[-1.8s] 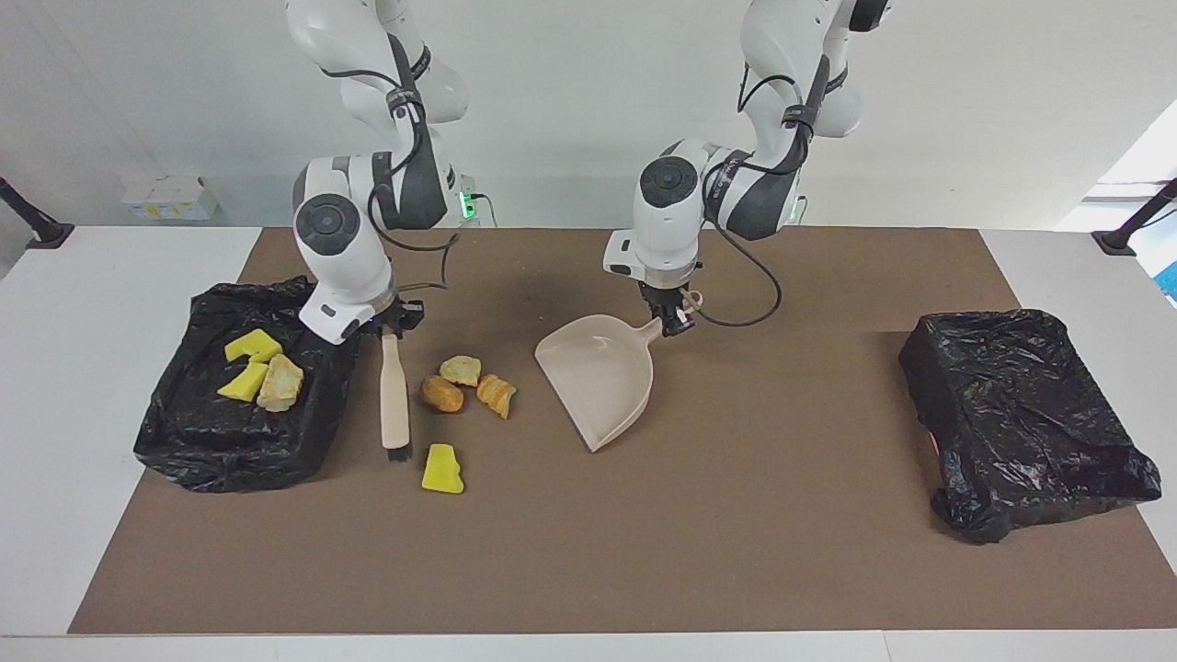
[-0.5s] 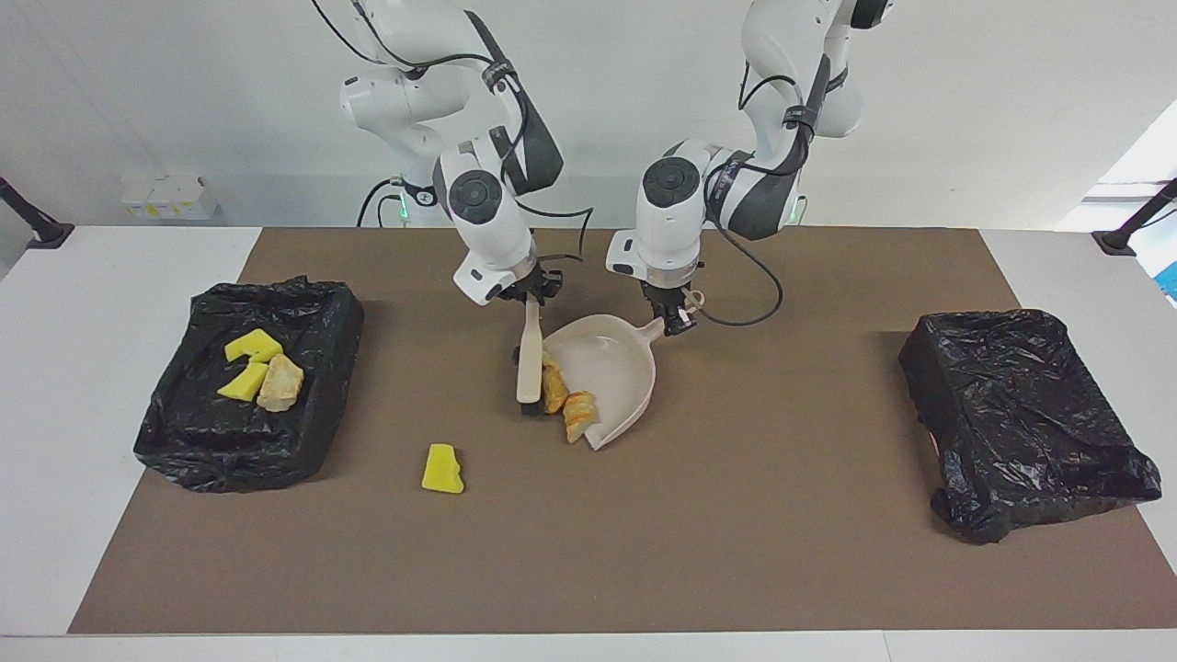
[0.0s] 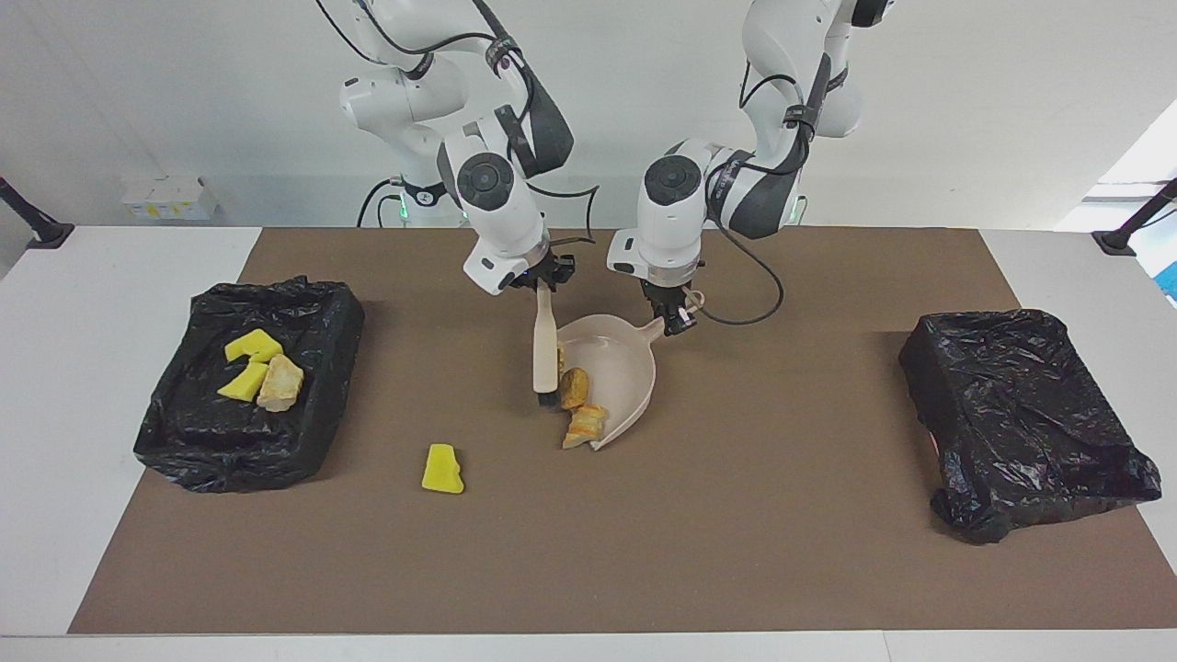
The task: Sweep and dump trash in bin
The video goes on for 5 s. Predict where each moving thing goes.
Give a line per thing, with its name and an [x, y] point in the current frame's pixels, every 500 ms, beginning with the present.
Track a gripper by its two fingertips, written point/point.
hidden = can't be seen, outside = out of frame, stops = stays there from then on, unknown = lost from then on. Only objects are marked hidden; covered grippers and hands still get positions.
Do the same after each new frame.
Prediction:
wooden-handled brush: [544, 344] [469, 370] [403, 414] [408, 459] [492, 445] [554, 419] [578, 389] [563, 374] [513, 344] [517, 319] [565, 289]
beige dustpan: [603, 373] [603, 373] [603, 373] [603, 373] [603, 373] [603, 373] [603, 373] [605, 375] [610, 375] [645, 374] [733, 358]
yellow sponge piece: [441, 469] [441, 469] [441, 469] [441, 469] [516, 445] [570, 419] [601, 392] [607, 382] [608, 384] [641, 384] [726, 370]
pale bread chunk: [554, 357] [574, 348] [576, 348] [576, 348] [576, 348] [576, 348] [578, 346] [577, 349] [582, 349] [620, 346] [701, 330]
brown oval nugget: [572, 386] [572, 386] [572, 386] [572, 386] [572, 386] [579, 379] [596, 362] [606, 353] [613, 355] [650, 353] [736, 338]
golden croissant piece: [585, 427] [585, 427] [585, 427] [585, 427] [587, 425] [601, 419] [621, 403] [625, 400] [627, 403] [661, 404] [746, 392]
robot's left gripper: [660, 321]/[669, 333] [660, 321]/[669, 333] [660, 322]/[670, 334] [660, 322]/[670, 335] [660, 323]/[670, 335] [661, 323]/[670, 335] [661, 323]/[670, 335] [661, 324]/[671, 336] [671, 329]/[679, 342] [710, 335]/[718, 349] [813, 319]/[820, 335]
robot's right gripper: [537, 290]/[551, 289] [454, 314]/[469, 313] [387, 356]/[402, 355] [388, 403]/[403, 401] [467, 393]/[481, 390] [519, 376]/[532, 370] [539, 336]/[551, 330] [527, 326]/[539, 320] [479, 293]/[492, 288] [490, 262]/[504, 259] [537, 226]/[550, 225]

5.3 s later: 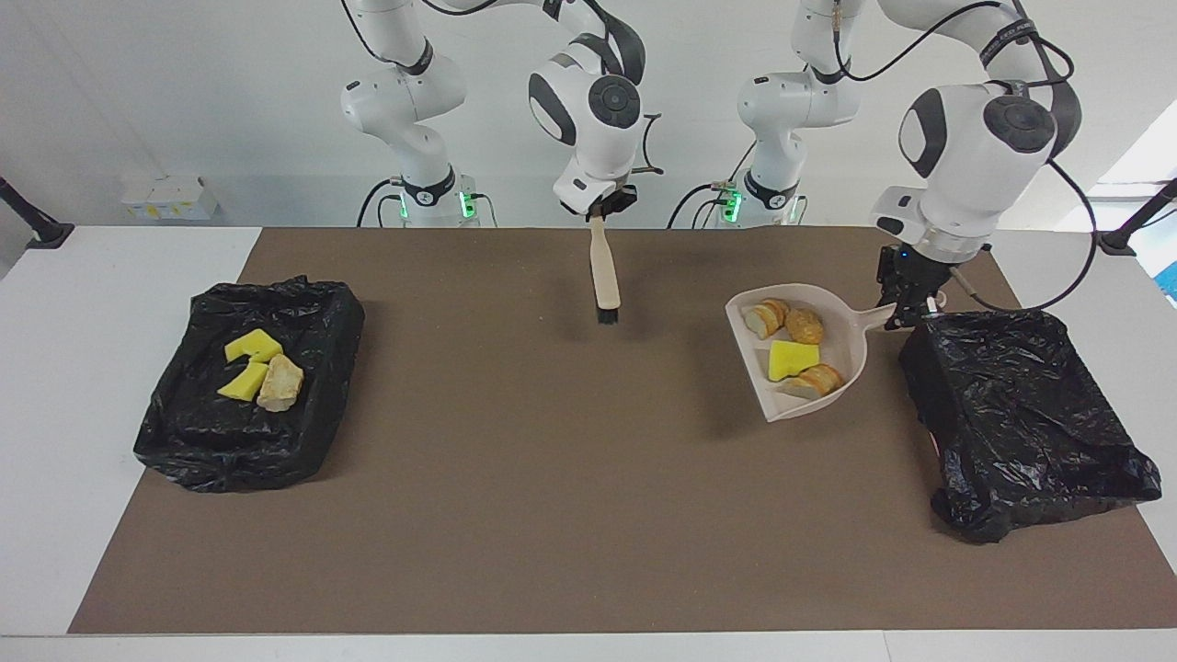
wooden-handled brush: [603, 269] [626, 281] stops
beige dustpan: [802, 346] [927, 323] [1014, 324] [1085, 331] [1110, 350] [1111, 359] [1055, 354] [920, 396] [822, 425] [735, 449] [658, 456]
yellow sponge piece: [793, 359] [920, 335] [1000, 337] [1054, 350] [1044, 382] [1037, 397] stops
pale bread chunk: [763, 316] [882, 296] [964, 296] [1026, 304] [1008, 330] [960, 353] stops
brown oval nugget: [804, 326] [927, 303] [1009, 303] [1065, 312] [1040, 342] [1004, 359] hidden [1004, 359] stops
golden croissant piece: [811, 381] [942, 358] [1025, 360] [1086, 370] [1065, 412] [1017, 462] stops
robot's left gripper: [887, 311]/[895, 326] [1017, 288]/[1029, 303] [1134, 291]/[1146, 307] outside outside outside [1166, 278]/outside [987, 321]/[1006, 335] [856, 339]/[877, 346] [717, 367]/[736, 368] [637, 378]/[655, 379]
robot's right gripper: [589, 219]/[602, 218] [617, 240]/[629, 240] [614, 243]/[649, 242] [576, 260]/[623, 258] [493, 287]/[548, 282] [393, 307]/[456, 304] [296, 279]/[364, 282] [257, 243]/[321, 248] [269, 242]/[334, 245] stops

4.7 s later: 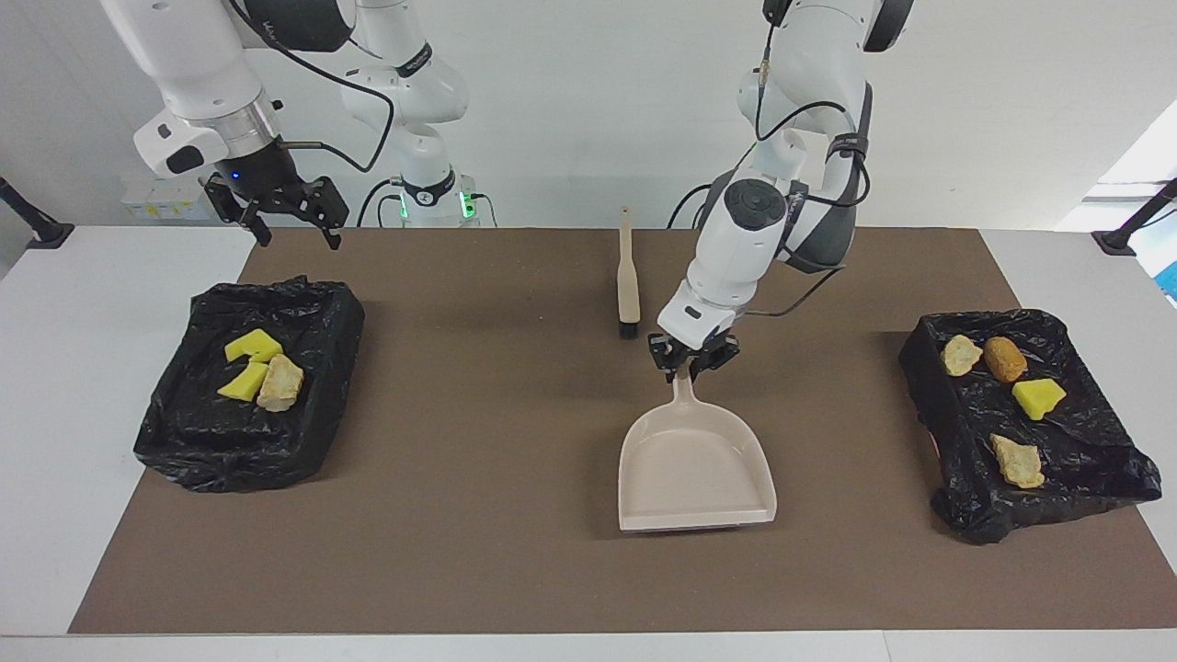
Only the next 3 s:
beige dustpan: [695, 460] [625, 453] [617, 450] stops
robot's left gripper: [669, 379]/[687, 379] [614, 377]/[631, 379] [608, 376]/[628, 378] [623, 368]/[675, 369] [734, 341]/[792, 340] [836, 277]/[902, 280] [877, 228]/[945, 232]

